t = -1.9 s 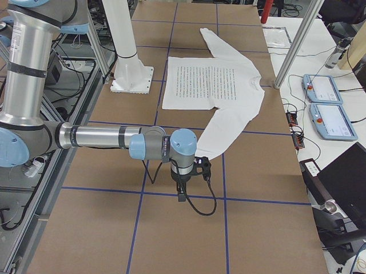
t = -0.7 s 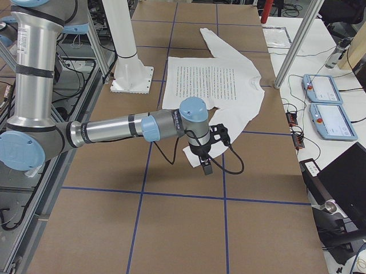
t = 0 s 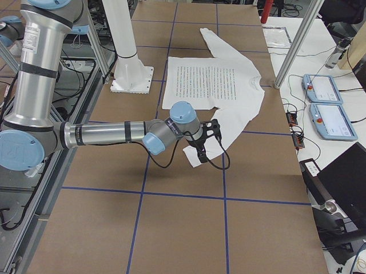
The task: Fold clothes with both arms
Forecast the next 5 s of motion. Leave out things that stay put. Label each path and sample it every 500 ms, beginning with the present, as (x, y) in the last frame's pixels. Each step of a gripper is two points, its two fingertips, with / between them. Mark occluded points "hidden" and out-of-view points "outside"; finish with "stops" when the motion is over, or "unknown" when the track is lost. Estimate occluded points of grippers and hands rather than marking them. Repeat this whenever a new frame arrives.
robot's right gripper: (202, 143)/(206, 160) (197, 145)/(198, 159) (195, 154)/(195, 166) (195, 157)/(195, 168) (196, 158)/(196, 168) (196, 159)/(196, 167) (196, 162)/(196, 165) (197, 161)/(197, 161) (207, 154)/(207, 154) (224, 125)/(224, 125) (237, 93)/(237, 93)

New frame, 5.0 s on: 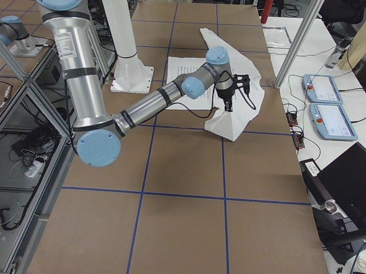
white long-sleeve printed shirt: (220, 88) (219, 85) (219, 82) stops
robot's left gripper: outside outside outside outside outside outside outside outside outside (216, 2)/(212, 6) (213, 14)/(209, 19)
robot's right gripper: (238, 91)/(238, 91) (242, 67)/(242, 67) (239, 56)/(239, 56) (232, 57)/(232, 58) (229, 55)/(229, 55) (228, 52)/(228, 52) (230, 45)/(229, 51) (233, 44)/(232, 51) (233, 56)/(236, 66) (227, 80)/(232, 91) (220, 95)/(226, 106)

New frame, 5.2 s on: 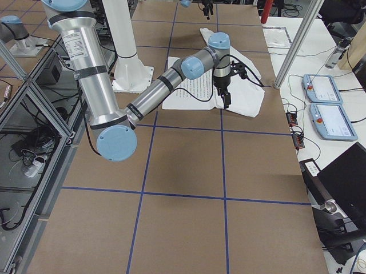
robot's left gripper: (212, 16)/(208, 21) (208, 24)/(205, 27) (207, 26)/(205, 29) (206, 28)/(205, 30) (207, 28)/(205, 31) (206, 29)/(205, 31) (206, 30)/(205, 31) (206, 31)/(205, 31) (208, 29)/(208, 30) (217, 24)/(217, 24) (228, 18)/(228, 18)
robot's right gripper: (220, 96)/(226, 108) (219, 100)/(224, 113) stops

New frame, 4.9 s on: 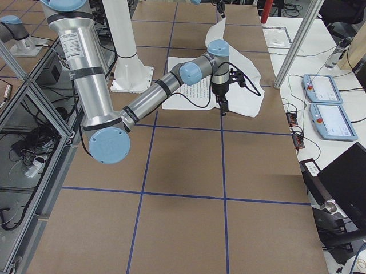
robot's left gripper: (225, 19)/(225, 19) (232, 22)/(232, 22) (236, 39)/(236, 39) (230, 56)/(230, 56) (222, 72)/(222, 72) (220, 81)/(220, 81) (221, 85)/(221, 85) (221, 82)/(221, 86) (217, 71)/(216, 77) (203, 52)/(201, 57) (185, 45)/(183, 50)
robot's right gripper: (218, 103)/(223, 115) (218, 103)/(223, 115) (218, 103)/(223, 116) (218, 104)/(223, 117) (218, 105)/(223, 117) (218, 105)/(223, 118) (218, 106)/(223, 118) (219, 104)/(223, 116) (213, 92)/(215, 104) (190, 84)/(189, 96) (173, 83)/(170, 94)

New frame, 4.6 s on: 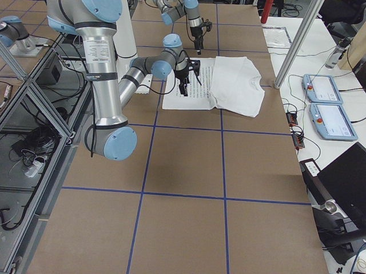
robot's left gripper: (200, 48)/(197, 53) (181, 46)/(180, 51) (173, 53)/(173, 57) (173, 56)/(173, 60) (173, 59)/(173, 62) (173, 60)/(173, 62) (172, 59)/(172, 59) (170, 55)/(170, 55) stops
robot's right gripper: (185, 84)/(182, 95) (171, 82)/(168, 94) (170, 82)/(167, 94) (170, 83)/(167, 94) (170, 83)/(167, 94) (170, 83)/(167, 94) (170, 83)/(167, 94) (167, 86)/(165, 98) (169, 99)/(167, 108) (168, 102)/(167, 110) (167, 104)/(166, 110)

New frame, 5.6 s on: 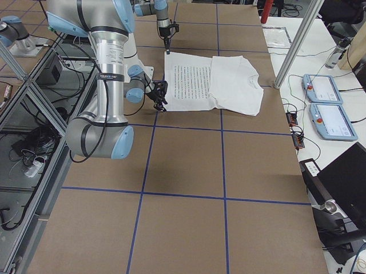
white long-sleeve printed shirt: (215, 83) (215, 83) (215, 83) (215, 83) (214, 83) (211, 81) (209, 79) (209, 78) (212, 79) (213, 80) (214, 82)
robot's left gripper: (169, 55)/(169, 55) (169, 55)/(169, 55) (169, 55)/(169, 55) (169, 54)/(169, 54) (169, 53)/(169, 53) (163, 35)/(163, 35) (172, 24)/(172, 24) (198, 24)/(198, 25) (215, 35)/(215, 35) (222, 46)/(222, 46) (222, 50)/(222, 50)
robot's right gripper: (167, 105)/(166, 111) (167, 105)/(166, 111) (166, 105)/(165, 111) (166, 107)/(166, 108) (167, 103)/(167, 103) (163, 81)/(163, 81) (174, 67)/(174, 67) (201, 66)/(201, 66) (224, 76)/(224, 76) (233, 87)/(233, 87) (232, 93)/(232, 93)

